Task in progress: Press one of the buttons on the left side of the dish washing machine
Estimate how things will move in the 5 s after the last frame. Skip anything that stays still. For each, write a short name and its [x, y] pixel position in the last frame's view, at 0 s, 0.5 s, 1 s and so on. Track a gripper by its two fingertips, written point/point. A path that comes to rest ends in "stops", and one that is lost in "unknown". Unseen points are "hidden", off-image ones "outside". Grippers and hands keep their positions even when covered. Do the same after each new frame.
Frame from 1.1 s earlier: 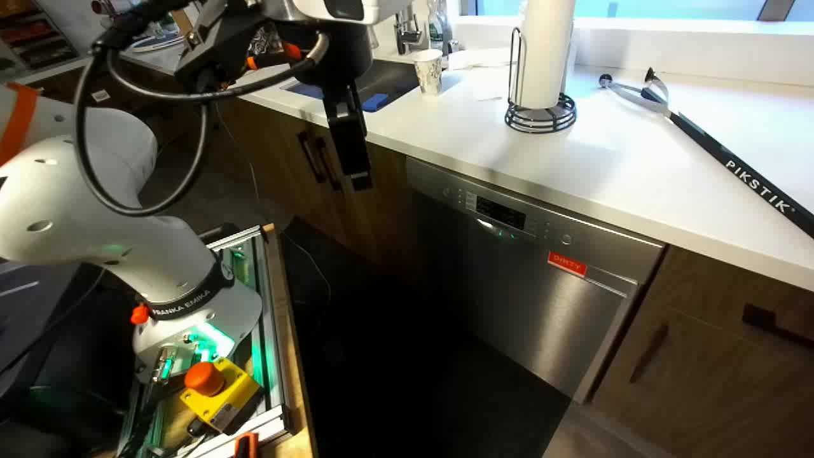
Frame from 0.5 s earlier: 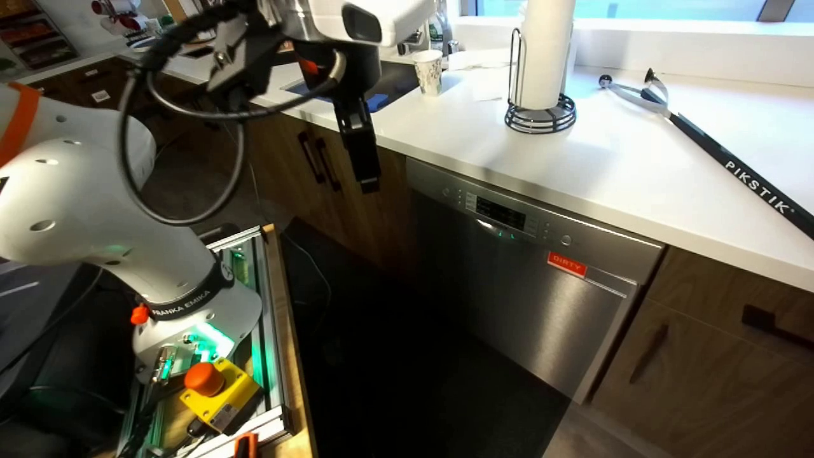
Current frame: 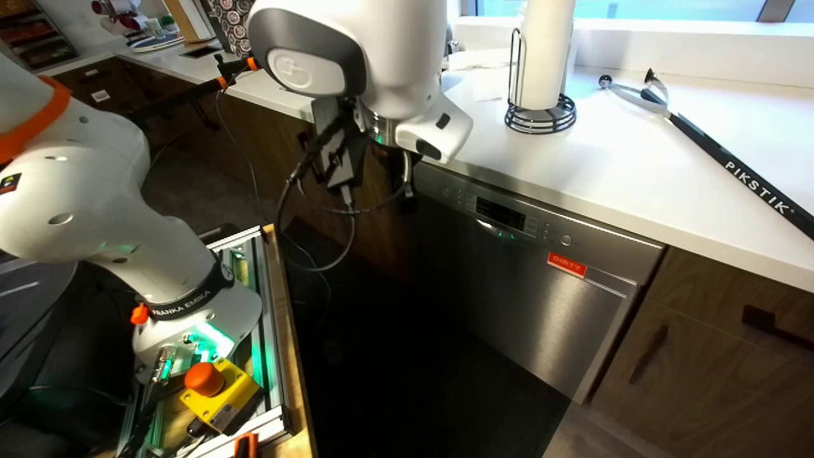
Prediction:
gripper: [402, 212]/[393, 179] [437, 203]/[435, 194] [440, 216]/[440, 216] [445, 218]/[445, 217] [453, 215]/[453, 215] [455, 214]/[455, 214] [460, 206]/[460, 206] stops

